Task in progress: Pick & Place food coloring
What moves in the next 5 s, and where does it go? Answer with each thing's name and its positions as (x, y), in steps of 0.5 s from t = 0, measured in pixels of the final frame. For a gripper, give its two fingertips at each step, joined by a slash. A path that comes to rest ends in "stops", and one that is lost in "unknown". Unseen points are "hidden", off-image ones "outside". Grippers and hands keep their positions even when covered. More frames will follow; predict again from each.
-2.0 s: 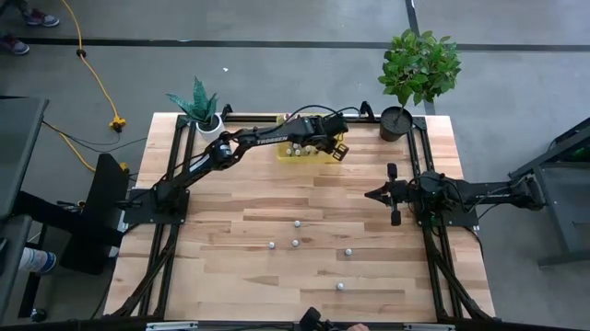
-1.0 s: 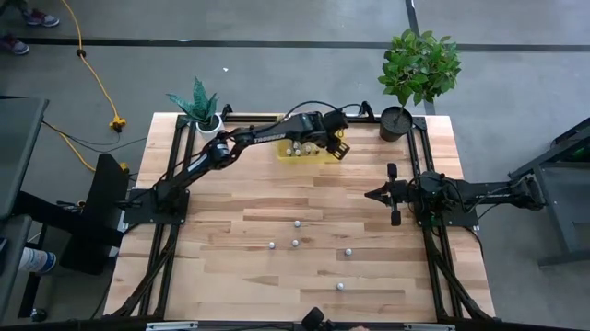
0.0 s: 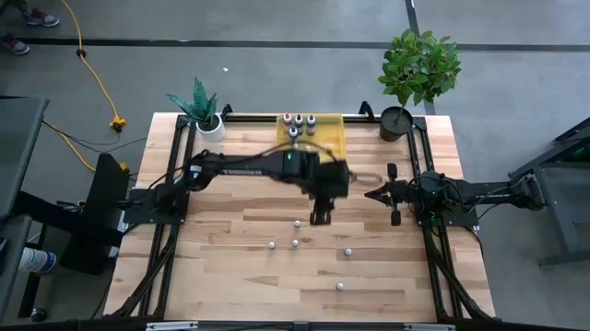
small white-capped food coloring bottle: (348, 252) hidden hidden hidden hidden hidden hidden (348, 252) (344, 234) (329, 198) hidden
robot's left gripper: (334, 199)/(334, 207) (340, 239)/(337, 247) (351, 246)/(348, 255) (353, 244)/(347, 260) (353, 243)/(348, 259) (351, 243)/(348, 259) (350, 248)/(348, 256) (349, 253)/(348, 257) (346, 239)/(347, 243) (321, 198)/(323, 201) (313, 164)/(315, 167)

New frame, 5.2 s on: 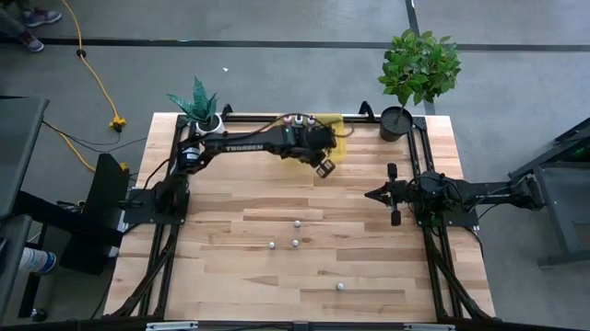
robot's left gripper: (317, 154)/(319, 156) (321, 138)/(324, 140) (326, 139)/(329, 140) (323, 139)/(325, 141) (322, 140)/(327, 142) (322, 139)/(327, 142) (327, 134)/(331, 139) (324, 160)/(326, 173) (292, 196)/(292, 210) (273, 232)/(266, 245) (276, 237)/(267, 249)

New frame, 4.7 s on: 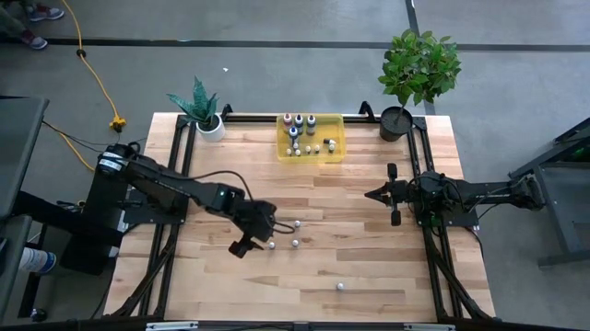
robot's left gripper: (272, 237)/(263, 249) (275, 237)/(267, 249) (276, 237)/(268, 249) (276, 238)/(269, 249) (279, 242)/(272, 253) (278, 240)/(272, 250) (274, 245)/(272, 249) (279, 241)/(278, 244) (289, 204)/(289, 206) (300, 164)/(302, 166) (322, 144)/(324, 146)

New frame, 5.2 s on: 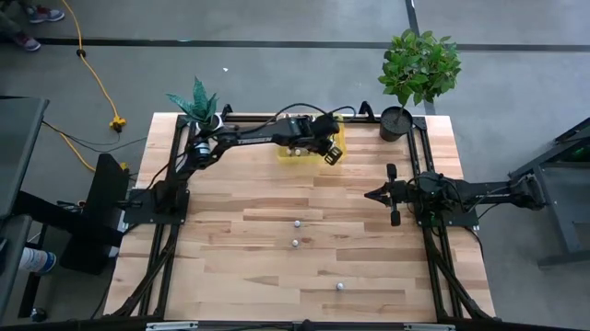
robot's left gripper: (325, 144)/(327, 145) (323, 145)/(325, 147) (323, 145)/(326, 148) (324, 145)/(328, 148) (324, 145)/(328, 149) (322, 144)/(328, 150) (323, 138)/(329, 144) (325, 173)/(326, 182) (294, 207)/(291, 216) (295, 217)/(291, 226) (298, 218)/(294, 227)

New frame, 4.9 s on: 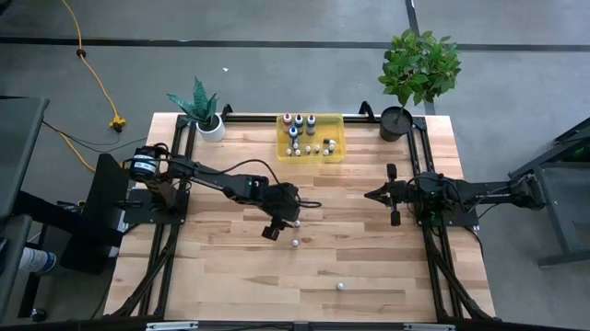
robot's left gripper: (297, 218)/(293, 227) (300, 217)/(296, 226) (300, 218)/(296, 227) (299, 219)/(297, 226) (299, 222)/(299, 223) (304, 213)/(304, 215) (303, 168)/(304, 170) (305, 139)/(306, 140) (314, 137)/(316, 138) (311, 134)/(312, 135) (306, 136)/(307, 136)

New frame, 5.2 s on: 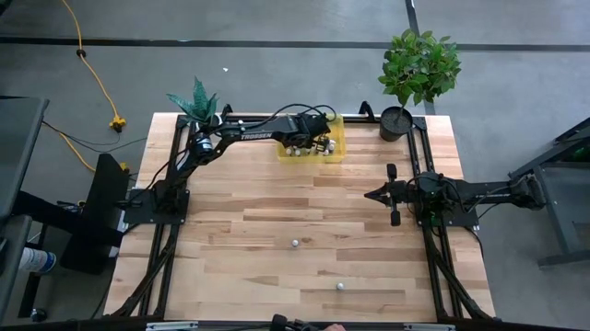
robot's left gripper: (304, 138)/(305, 139) (305, 140)/(306, 140) (300, 142)/(307, 144) (308, 135)/(315, 138) (320, 142)/(325, 149) (307, 175)/(309, 185) (298, 212)/(296, 222) (296, 236)/(292, 245) stops

